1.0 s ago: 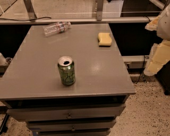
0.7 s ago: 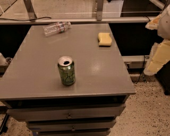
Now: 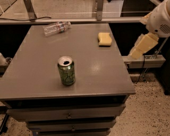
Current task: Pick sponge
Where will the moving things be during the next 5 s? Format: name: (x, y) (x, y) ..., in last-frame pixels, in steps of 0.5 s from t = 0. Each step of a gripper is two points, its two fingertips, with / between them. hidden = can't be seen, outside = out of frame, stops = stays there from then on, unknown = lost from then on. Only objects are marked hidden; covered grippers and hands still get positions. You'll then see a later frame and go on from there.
yellow sponge: (105, 39) (105, 39) (105, 39) (105, 39) (105, 39) (105, 39) (104, 38) (105, 37) (107, 35) (107, 36) (106, 31)
robot gripper: (130, 58)/(140, 21) (123, 51)/(138, 22) (121, 48)/(139, 24) (114, 46)/(132, 27) (106, 44)/(126, 29) (103, 46)/(121, 31) (101, 47)/(117, 33) (100, 46)/(113, 34) (103, 41)/(110, 33) (103, 41)/(108, 36) (103, 37)/(107, 32)

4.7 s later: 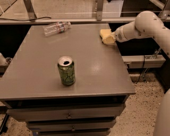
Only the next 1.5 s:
yellow sponge: (107, 36) (105, 29) (104, 23) (103, 18)
robot gripper: (103, 41)/(107, 36) (102, 35)/(106, 30) (102, 28)/(105, 24) (101, 24)/(105, 19)

